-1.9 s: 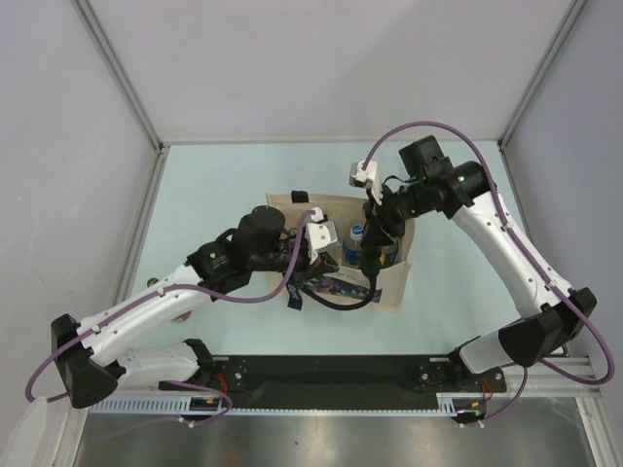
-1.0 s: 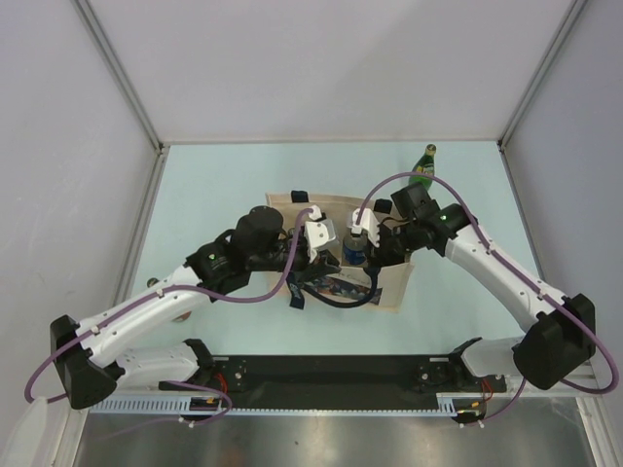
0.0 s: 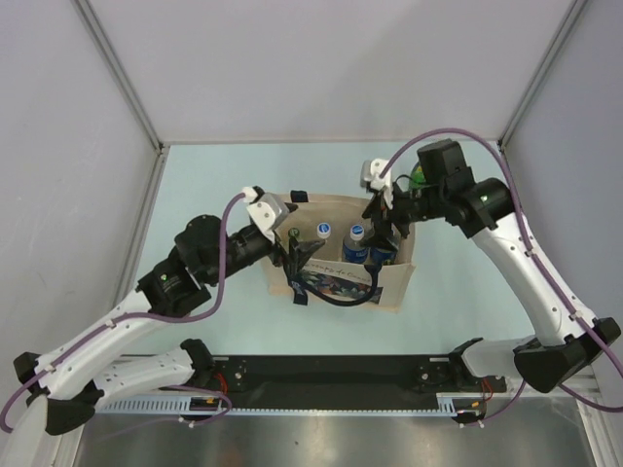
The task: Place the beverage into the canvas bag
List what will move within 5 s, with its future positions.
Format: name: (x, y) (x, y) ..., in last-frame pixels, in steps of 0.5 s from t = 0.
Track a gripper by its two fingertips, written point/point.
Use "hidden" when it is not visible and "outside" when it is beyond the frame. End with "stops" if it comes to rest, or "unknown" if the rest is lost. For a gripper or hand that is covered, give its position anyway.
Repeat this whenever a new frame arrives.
green glass bottle: (422, 174) (422, 174) (422, 174) (422, 174) (422, 174) (429, 168) (417, 170) (386, 182) (356, 214) (347, 240) (343, 259)
robot's left gripper: (299, 208)/(324, 240) (257, 202)/(294, 220) (239, 211)/(278, 222) (236, 215)/(275, 223) (235, 216)/(274, 223) (233, 218)/(271, 225) (235, 218)/(273, 225) (239, 218)/(277, 226) (238, 220)/(275, 227) (236, 223)/(273, 230) (235, 225)/(272, 232)
robot's right gripper: (360, 242)/(362, 217) (392, 150)/(415, 138) (420, 138)/(447, 138) (419, 150)/(441, 149) (422, 153)/(433, 152) (426, 154)/(434, 152) (434, 129)/(442, 123) (397, 138)/(402, 129) (345, 191)/(347, 182) (329, 223)/(330, 214) (330, 249)/(331, 241)

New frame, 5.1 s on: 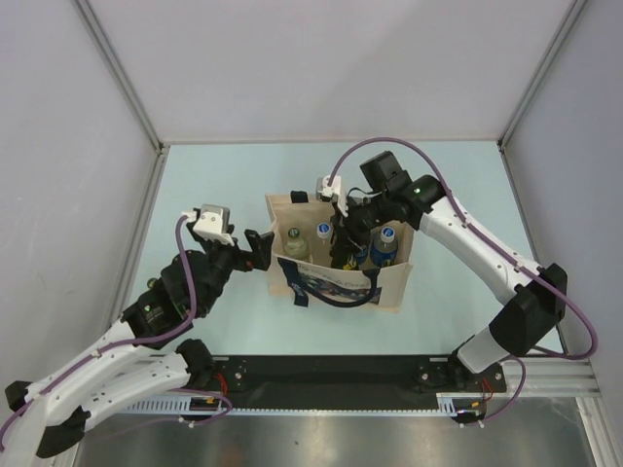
green glass bottle: (344, 261) (346, 268) hidden (353, 270) hidden hidden hidden hidden hidden hidden hidden
green glass bottle: (171, 303) (171, 303) hidden hidden (171, 303) (171, 303) (172, 302) (174, 299) (178, 296) (193, 279) (211, 253)
robot's left gripper: (235, 226)/(272, 232) (235, 231)/(272, 237) (233, 233)/(270, 239) (198, 230)/(237, 225) (153, 269)/(189, 247) (136, 296)/(163, 265) (146, 294)/(165, 271) (151, 287)/(160, 276) (157, 285)/(165, 276) (172, 267)/(182, 261) (195, 229)/(206, 229)
robot's right gripper: (330, 253)/(331, 244) (334, 269)/(334, 260) (337, 276)/(337, 253) (329, 246)/(331, 218) (333, 222)/(339, 196) (339, 214)/(347, 189) (344, 212)/(354, 189) (349, 208)/(359, 185) stops

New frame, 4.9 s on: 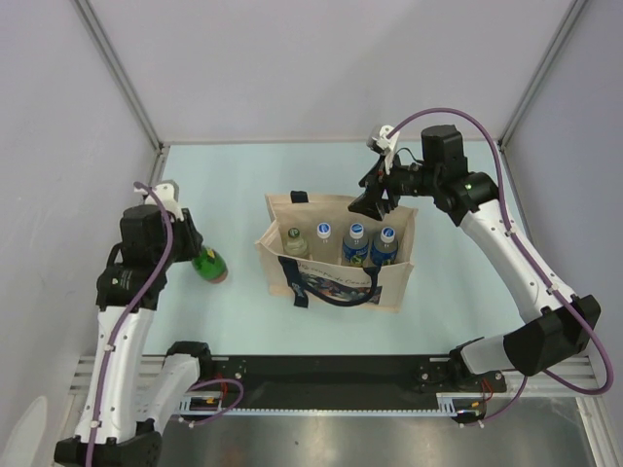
green glass bottle: (205, 261) (231, 229) (260, 200) (291, 215) (308, 242) (310, 256) (310, 264) stops
robot's left gripper: (189, 238)/(200, 236) (222, 196)/(233, 199) (257, 158)/(268, 164) (294, 174)/(304, 181) (313, 211)/(321, 218) (316, 234)/(323, 241) (315, 240)/(322, 247) (312, 231)/(325, 242) (282, 190)/(316, 210) (196, 164)/(237, 162) (181, 182)/(222, 177)
robot's right gripper: (349, 207)/(359, 184) (350, 206)/(361, 184) (354, 203)/(365, 181) (357, 203)/(369, 182) (359, 211)/(369, 190) (360, 215)/(370, 193) (361, 218)/(371, 196) (363, 223)/(372, 200) (380, 198)/(396, 173) (458, 147)/(498, 145) (486, 142)/(529, 147)

